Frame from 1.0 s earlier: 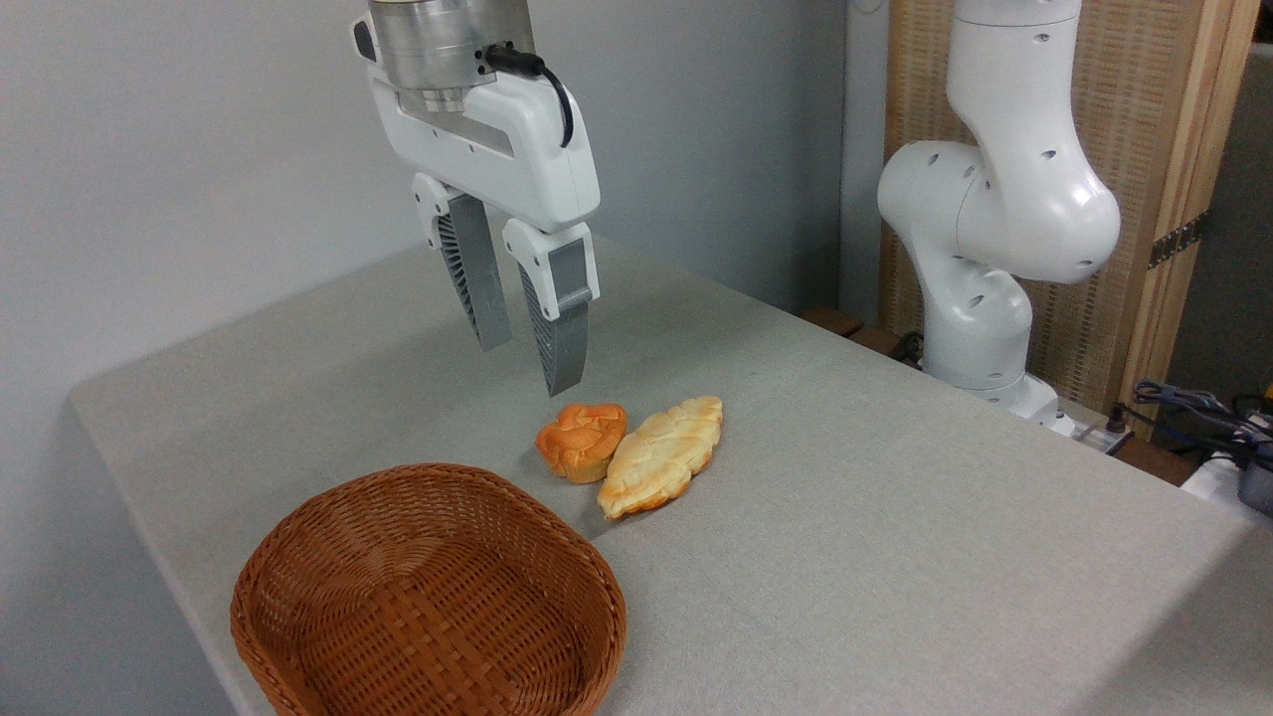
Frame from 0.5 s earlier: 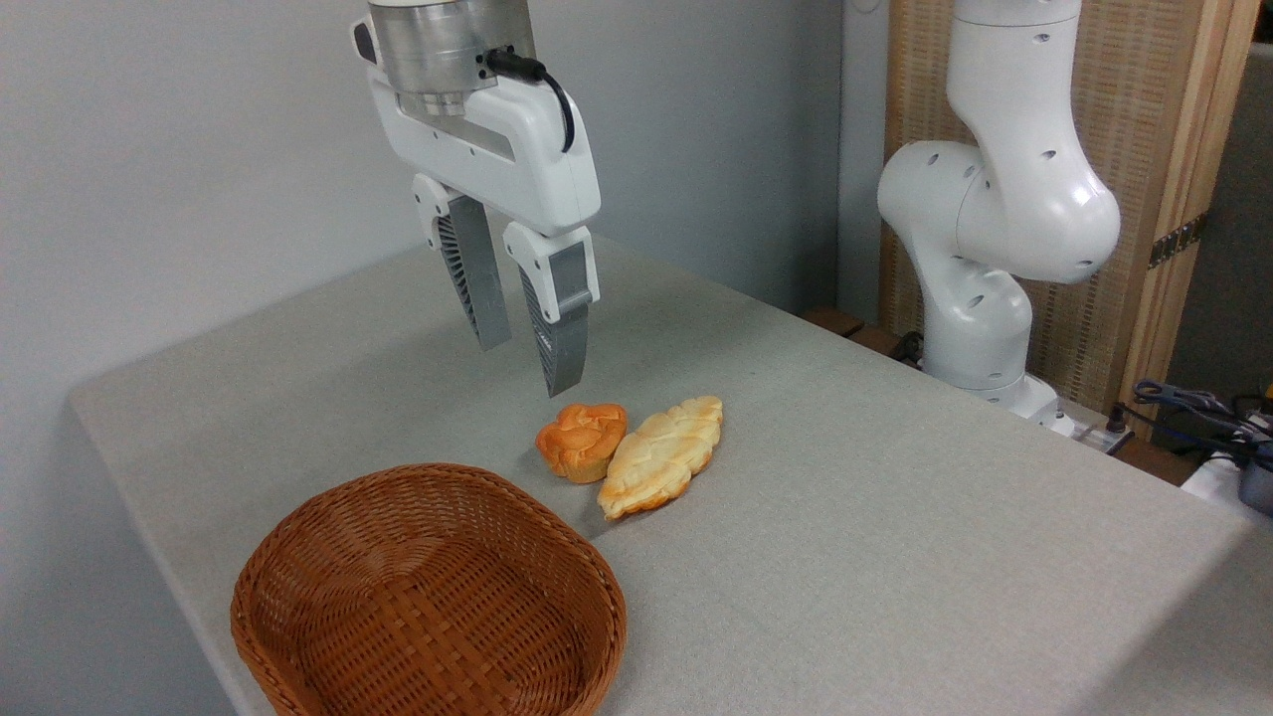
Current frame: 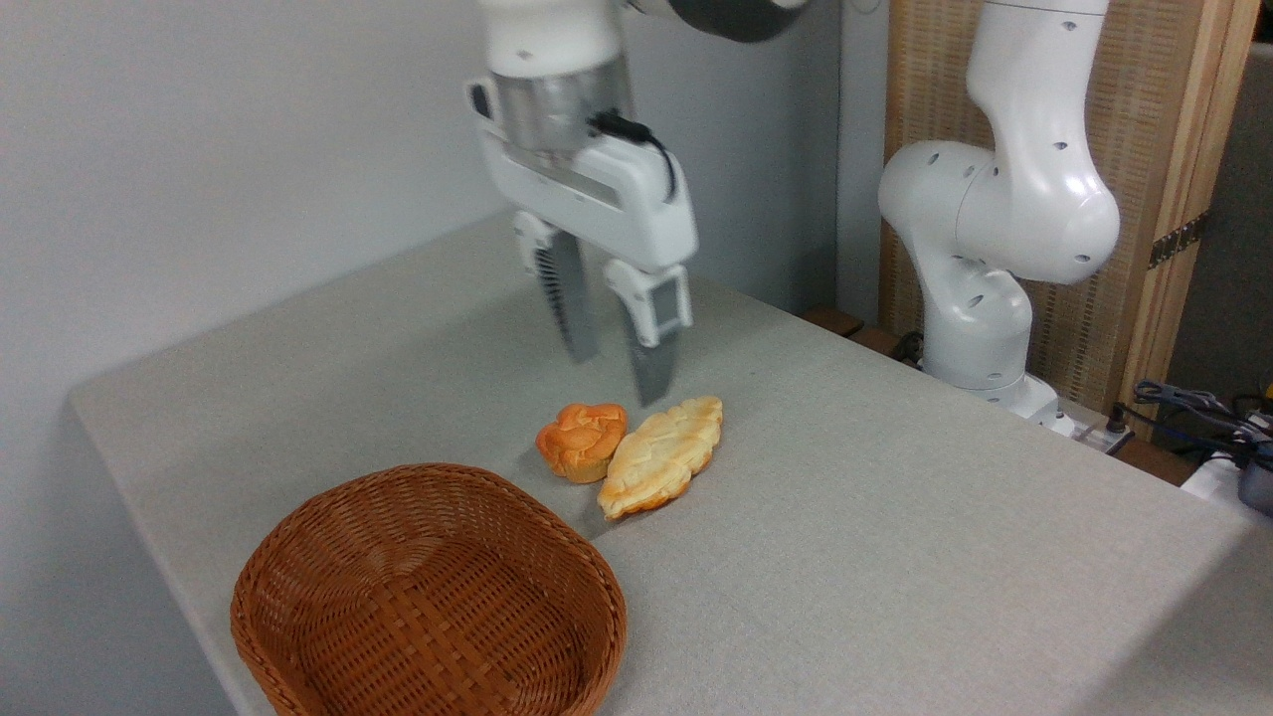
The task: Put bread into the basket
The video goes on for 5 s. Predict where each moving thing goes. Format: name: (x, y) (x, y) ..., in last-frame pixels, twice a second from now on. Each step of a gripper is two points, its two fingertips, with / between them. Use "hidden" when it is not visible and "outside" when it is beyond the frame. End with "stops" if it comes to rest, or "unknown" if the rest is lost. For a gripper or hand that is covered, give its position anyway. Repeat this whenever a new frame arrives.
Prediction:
long pale braided bread: (660, 457) (660, 457) (653, 447) (655, 447) (656, 446) (664, 422) (490, 432) (371, 479) (400, 577) (414, 638) (414, 638)
white gripper with gray fingers: (583, 358)/(652, 400) (648, 404)/(706, 450) (655, 443)/(699, 485) (659, 448)/(693, 479) (662, 449)/(686, 469) (670, 421)/(691, 436) (504, 434)/(517, 451) (395, 481)/(402, 500) (373, 467)/(382, 518) (314, 380)/(382, 436) (449, 326)/(515, 378)

